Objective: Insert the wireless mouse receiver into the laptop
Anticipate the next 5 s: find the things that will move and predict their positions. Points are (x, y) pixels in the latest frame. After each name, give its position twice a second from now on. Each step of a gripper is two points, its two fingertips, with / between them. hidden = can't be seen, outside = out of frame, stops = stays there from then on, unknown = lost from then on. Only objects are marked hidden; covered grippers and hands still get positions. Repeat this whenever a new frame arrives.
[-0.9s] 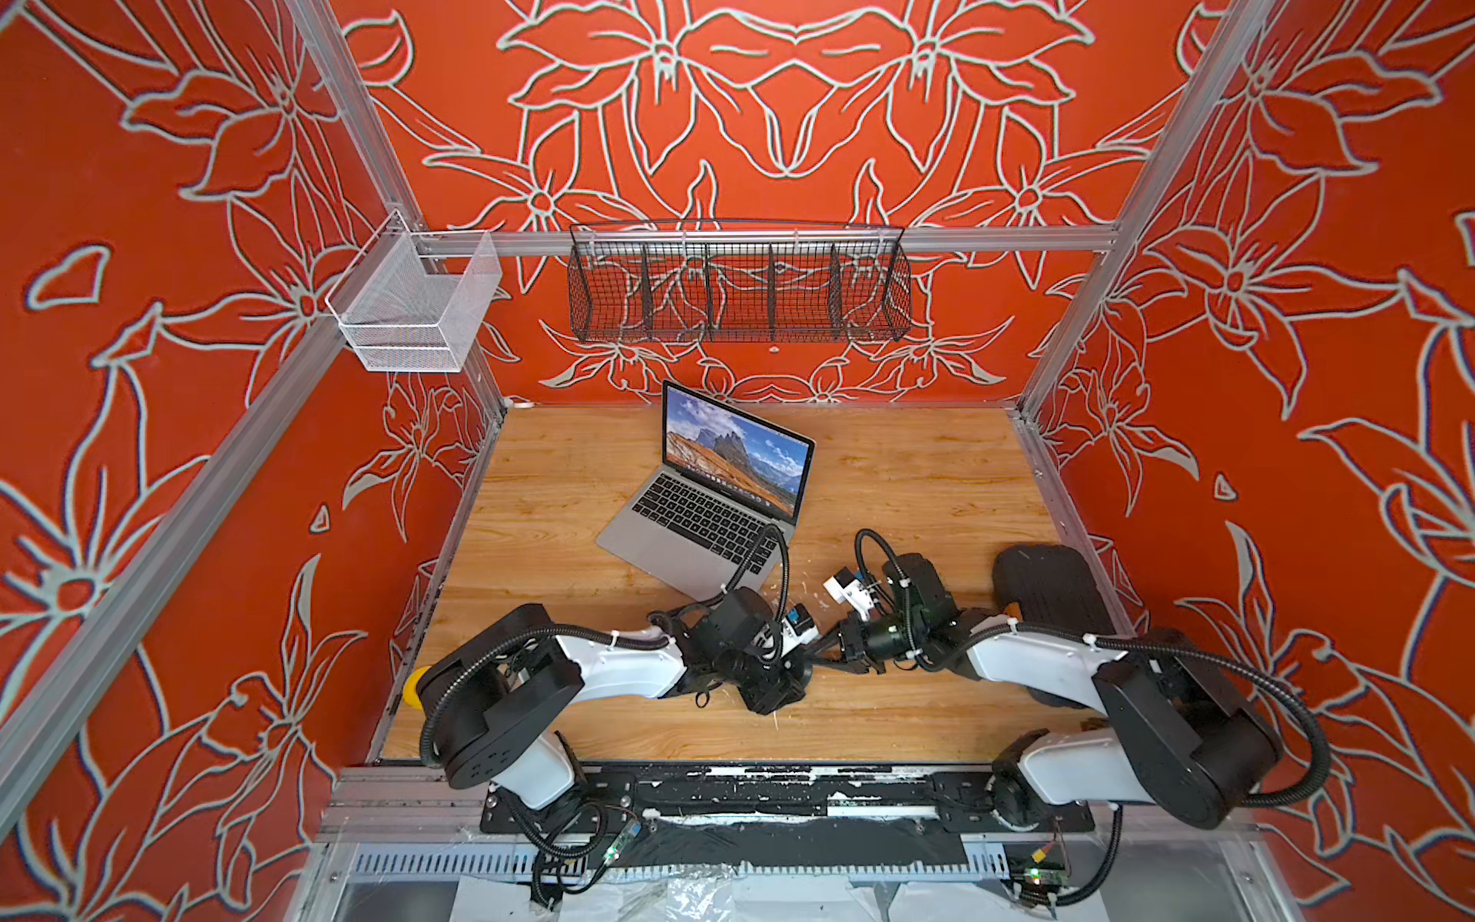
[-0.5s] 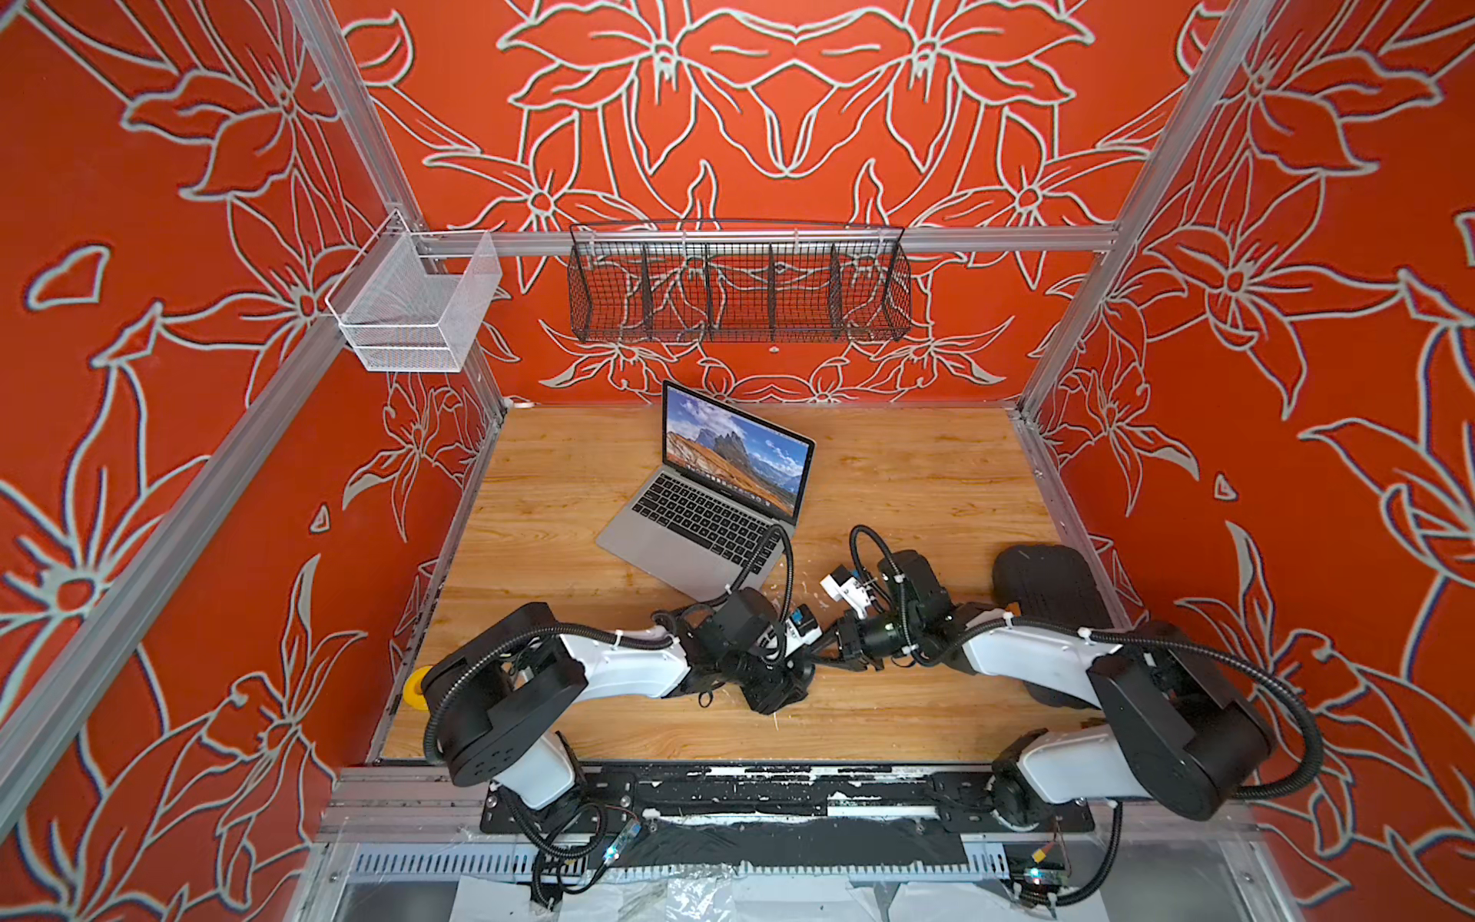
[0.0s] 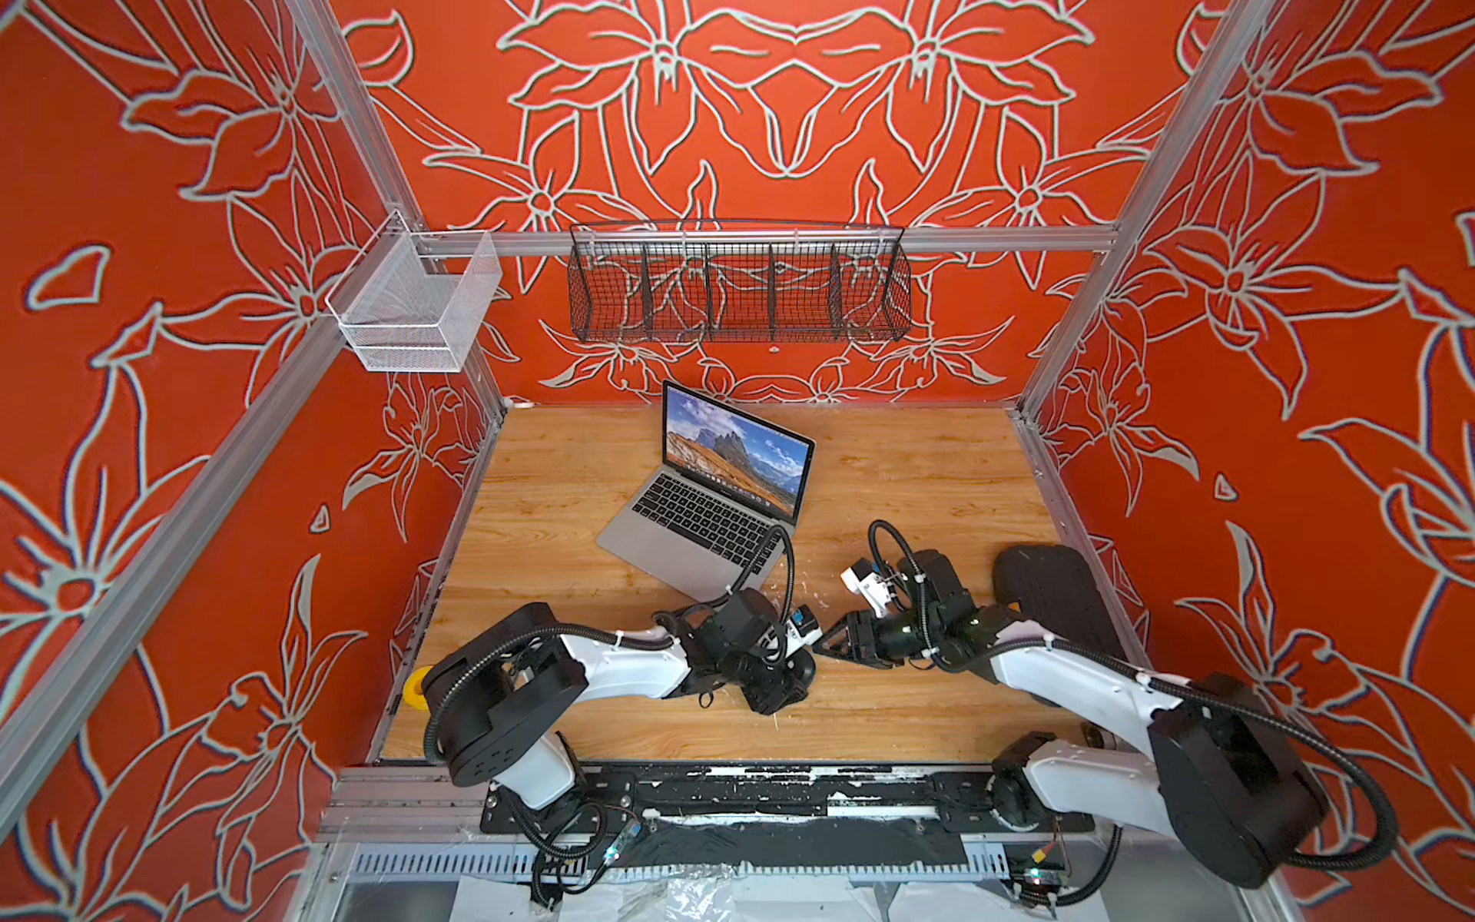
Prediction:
black wireless mouse: (797, 666) (802, 666) (804, 666) (809, 666) (809, 666) (812, 669) (814, 684) stops
left gripper: (804, 687)/(793, 655) (809, 687)/(797, 655) (811, 687)/(800, 655) (816, 687)/(804, 655) (816, 687)/(805, 655) (818, 690)/(808, 657) (819, 702)/(814, 670) stops
right gripper: (814, 652)/(818, 643) (814, 673)/(814, 657) (811, 673)/(811, 657) (816, 673)/(816, 657) (816, 674)/(816, 657) (825, 677)/(826, 659) (840, 668)/(845, 659) (836, 678)/(838, 666) (831, 675)/(831, 663) (823, 670)/(823, 658) (833, 683)/(834, 670)

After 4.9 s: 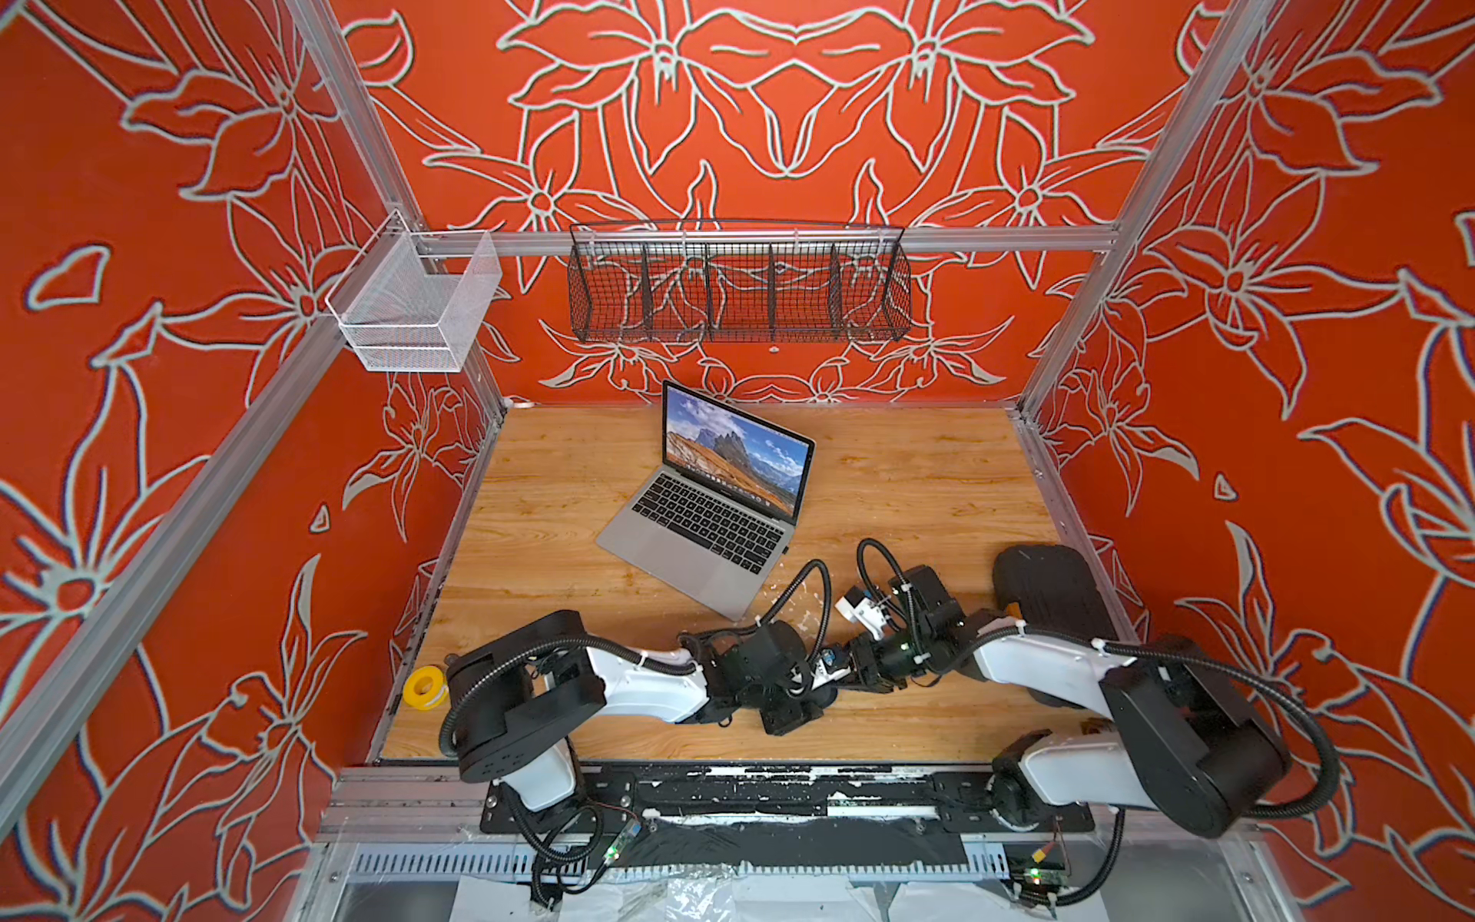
black wireless mouse: (818, 689) (818, 689) (818, 689) (816, 689) (796, 649) (800, 642) (798, 643) (796, 645) (840, 647) (860, 634) (860, 634)
left gripper: (823, 708)/(821, 675) (823, 708)/(821, 675) (823, 708)/(821, 675) (821, 708)/(819, 675) (808, 671)/(802, 638) (815, 663)/(807, 633) (816, 660)/(805, 632) (820, 657)/(802, 630) (747, 620)/(745, 589) (638, 581)/(634, 551) (636, 599)/(631, 567)
right gripper: (832, 682)/(832, 668) (839, 687)/(841, 675) (837, 685)/(839, 673) (831, 685)/(831, 669) (832, 640)/(844, 619) (817, 627)/(824, 604) (801, 625)/(807, 608) (799, 623)/(808, 609) (835, 633)/(837, 612) (850, 629)/(844, 597) (926, 602)/(926, 569)

